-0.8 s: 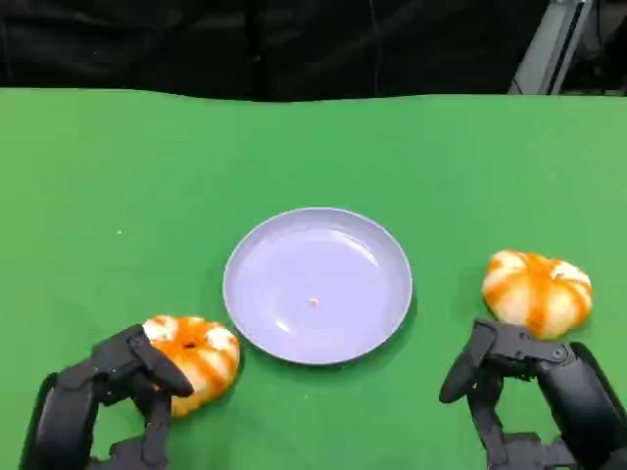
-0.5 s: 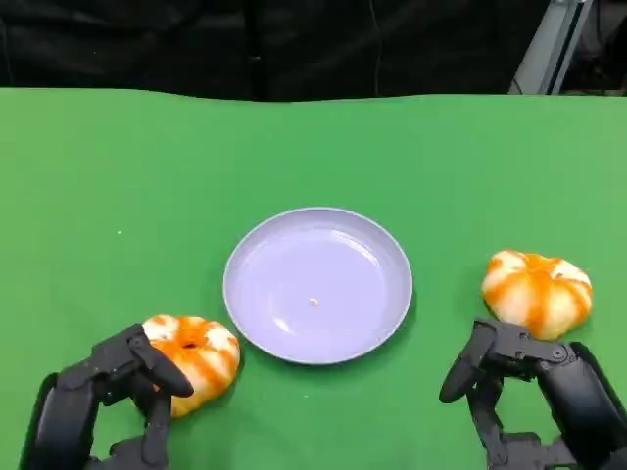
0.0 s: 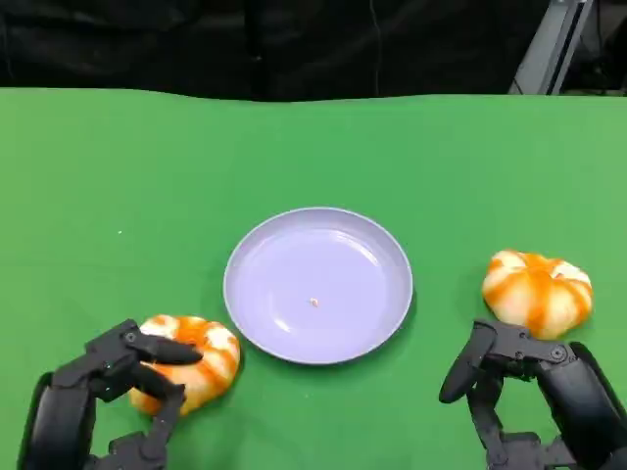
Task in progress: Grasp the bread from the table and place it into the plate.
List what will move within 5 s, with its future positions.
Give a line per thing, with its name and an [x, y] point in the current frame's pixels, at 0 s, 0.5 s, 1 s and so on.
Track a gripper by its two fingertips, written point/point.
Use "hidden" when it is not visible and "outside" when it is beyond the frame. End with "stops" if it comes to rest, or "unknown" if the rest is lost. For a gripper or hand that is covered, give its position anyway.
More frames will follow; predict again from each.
orange-striped bread bun: [184, 365] [184, 365] [184, 361] [180, 356] [172, 341] [205, 309] [266, 268] [297, 264] [304, 286] [305, 297] [305, 298]
left gripper: [179, 390]/[200, 356] [209, 421]/[192, 290] [204, 409]/[208, 305] [199, 395]/[218, 318] [197, 372]/[207, 320] [226, 341]/[236, 290] [281, 300]/[299, 252] [312, 299]/[333, 246] [312, 329]/[342, 240] [302, 343]/[309, 214] [258, 368]/[260, 254]
right gripper: [478, 385]/[445, 399] [477, 386]/[443, 399] [477, 387]/[443, 400] [477, 388]/[443, 401] [476, 389]/[442, 401] [477, 388]/[442, 401] [475, 389]/[441, 402] [473, 393]/[440, 405] stops

